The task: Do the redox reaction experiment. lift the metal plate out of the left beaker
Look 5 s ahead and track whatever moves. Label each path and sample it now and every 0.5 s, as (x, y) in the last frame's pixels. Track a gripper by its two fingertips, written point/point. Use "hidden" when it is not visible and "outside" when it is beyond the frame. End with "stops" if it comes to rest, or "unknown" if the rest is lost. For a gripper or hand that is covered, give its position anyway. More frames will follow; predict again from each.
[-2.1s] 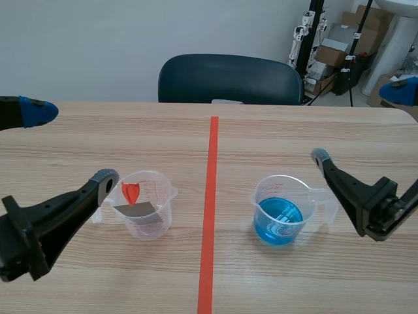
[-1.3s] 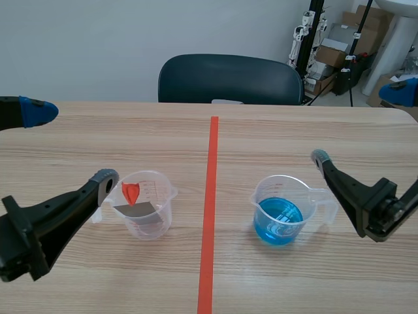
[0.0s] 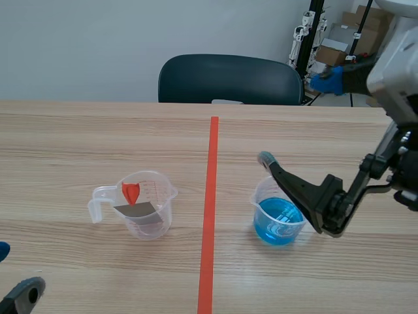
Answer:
metal plate with orange ribbon: (138, 214) (138, 214) (138, 214) (138, 214) (138, 214) (138, 214) (138, 215) (136, 210) (134, 194) (134, 184) (137, 177)
robot's left gripper: (8, 250)/(35, 276) outside outside outside outside outside outside stops
robot's right gripper: (272, 154)/(323, 86) (217, 173)/(253, 89) (189, 206)/(211, 119) (160, 224)/(175, 139) (136, 232)/(147, 149) (128, 243)/(136, 160) (129, 202)/(130, 189) (130, 180)/(130, 178) (132, 148)/(133, 147) (137, 123)/(138, 122) (141, 119)/(142, 118)

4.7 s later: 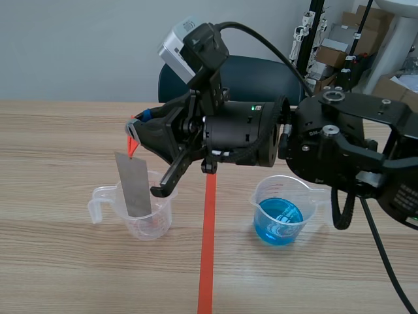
metal plate with orange ribbon: (135, 183) (138, 173) (146, 156) (147, 126) (142, 109) (139, 104) (136, 99) stops
robot's right gripper: (139, 126)/(140, 125) (142, 117)/(143, 117) (152, 82)/(153, 82) (155, 41)/(156, 41) outside outside outside stops

